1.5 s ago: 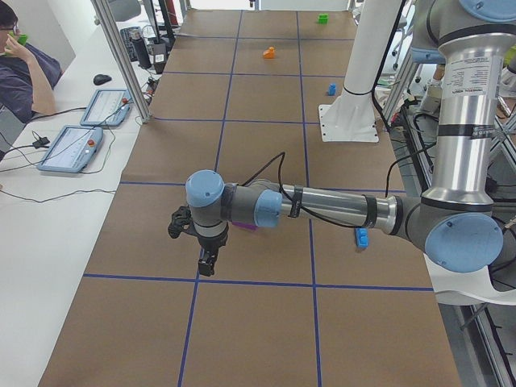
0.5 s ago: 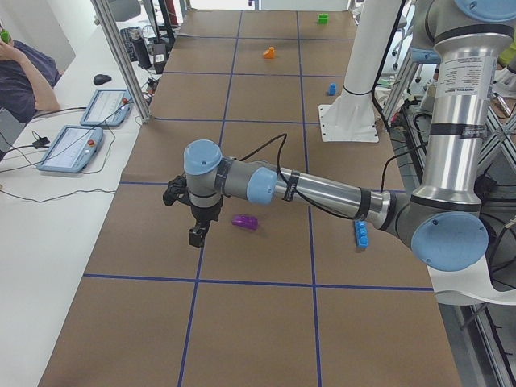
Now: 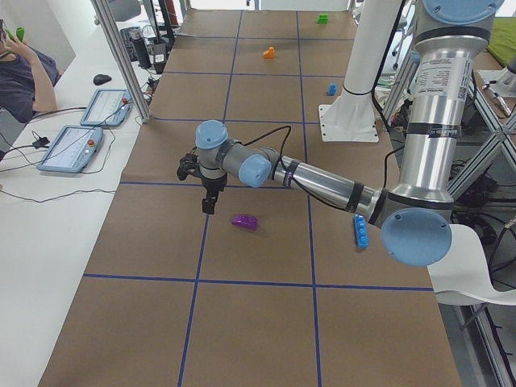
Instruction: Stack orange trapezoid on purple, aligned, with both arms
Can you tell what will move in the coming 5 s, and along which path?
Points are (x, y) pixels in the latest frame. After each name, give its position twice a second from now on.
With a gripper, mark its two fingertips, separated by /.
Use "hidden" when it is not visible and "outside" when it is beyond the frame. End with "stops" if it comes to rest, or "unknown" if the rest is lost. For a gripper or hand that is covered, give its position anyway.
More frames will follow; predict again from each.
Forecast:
purple trapezoid block: (245, 222) (245, 222) (245, 222) (245, 222) (245, 222) (245, 222) (244, 206) (236, 174) (231, 142) (230, 124) (232, 120)
robot's left gripper: (211, 213)/(220, 192) (227, 217)/(233, 198) (238, 224)/(244, 205) (246, 228)/(252, 210) (249, 229)/(255, 211) (252, 228)/(256, 215) (254, 217)/(256, 210) (245, 180)/(247, 174) (236, 143)/(238, 138) (235, 125)/(239, 121) (235, 123)/(239, 119)

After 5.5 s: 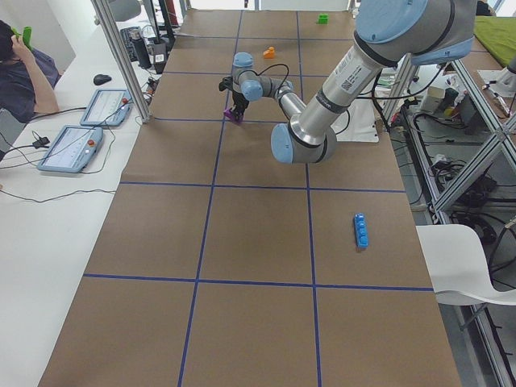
robot's left gripper: (237, 121)/(241, 117) (238, 121)/(242, 117) (234, 122)/(242, 113) (227, 119)/(235, 107) (223, 116)/(231, 103) (225, 119)/(233, 106) (226, 124)/(233, 110) (227, 128)/(234, 115) stops
robot's right gripper: (246, 9)/(247, 5) (246, 9)/(247, 5) (246, 9)/(247, 5) (246, 12)/(247, 8) (257, 24)/(258, 17) (265, 34)/(267, 28) (270, 49)/(271, 42) (273, 56)/(272, 48) (272, 58)/(271, 51) stops

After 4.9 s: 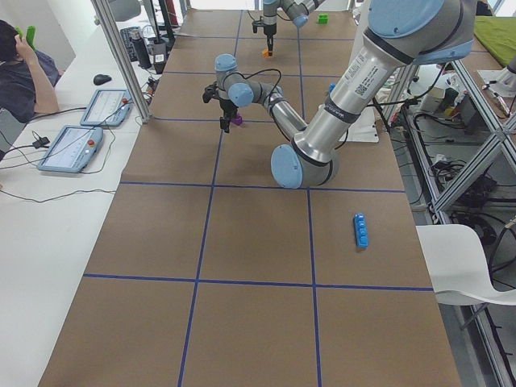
orange trapezoid block: (268, 52) (251, 61) (236, 70) (236, 82) (235, 95) (235, 107) (235, 108) (235, 109) stops
robot's left gripper: (227, 132)/(235, 119) (218, 140)/(226, 127) (201, 167)/(213, 154) (192, 192)/(206, 176) (192, 197)/(206, 182) (193, 199)/(206, 184) stops
robot's right gripper: (271, 56)/(270, 54) (254, 57)/(255, 55) (236, 76)/(238, 73) (234, 99)/(238, 96) (235, 107)/(240, 104) (232, 111)/(237, 108) (234, 113)/(239, 110) stops

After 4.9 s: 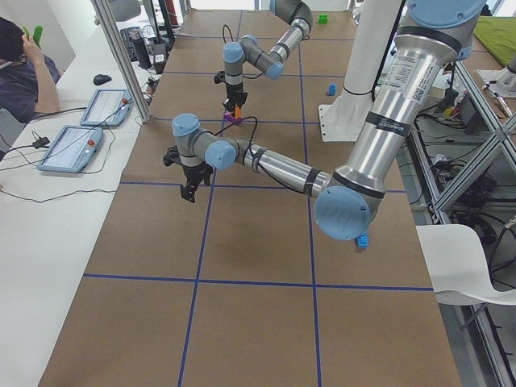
robot's left gripper: (193, 201)/(207, 185) (193, 201)/(207, 186) (194, 202)/(208, 186) (194, 203)/(208, 187) (194, 209)/(208, 192) (195, 237)/(209, 217) (202, 269)/(216, 244) (210, 282)/(223, 258) (211, 286)/(223, 261) (216, 287)/(227, 262) (217, 281)/(226, 255)
robot's right gripper: (233, 116)/(238, 113) (232, 117)/(237, 114) (233, 118)/(238, 115) (227, 117)/(239, 111) (227, 97)/(240, 89) (237, 66)/(244, 57) (237, 37)/(239, 28) (236, 24)/(237, 16) (242, 17)/(242, 11) (248, 12)/(250, 6) (254, 12)/(256, 6)

